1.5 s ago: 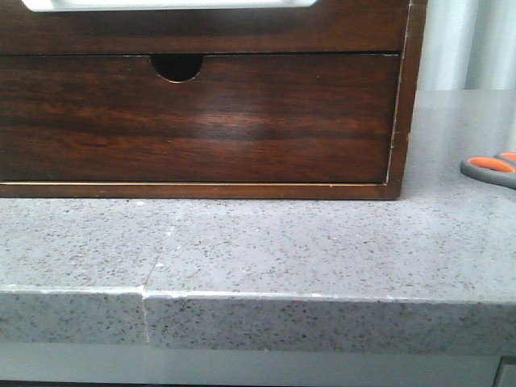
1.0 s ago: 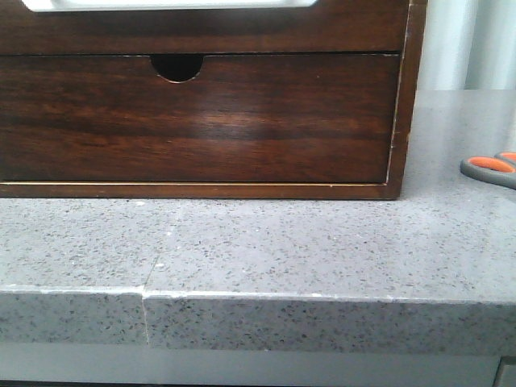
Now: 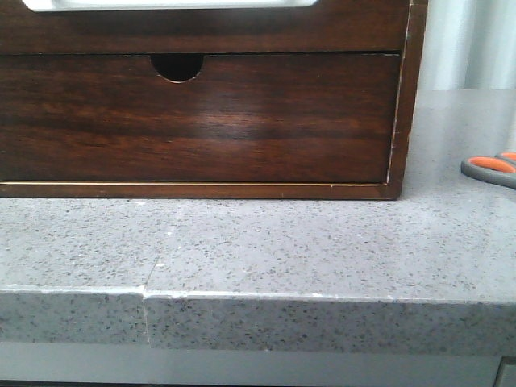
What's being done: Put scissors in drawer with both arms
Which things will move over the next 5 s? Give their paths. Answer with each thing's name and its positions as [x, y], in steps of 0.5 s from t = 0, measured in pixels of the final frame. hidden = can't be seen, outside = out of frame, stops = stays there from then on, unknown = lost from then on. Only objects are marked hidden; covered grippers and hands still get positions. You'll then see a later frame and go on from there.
dark wooden drawer with white handle: [200, 26] [200, 26] [200, 26] [200, 26] [204, 27] [215, 30] [225, 32] [232, 35] [239, 44] stops

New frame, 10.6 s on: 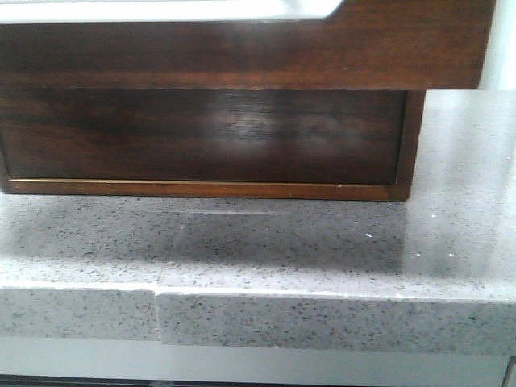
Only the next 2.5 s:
dark wooden drawer with white handle: [241, 44] [246, 44] [242, 44] [236, 44] [233, 45] [231, 45]

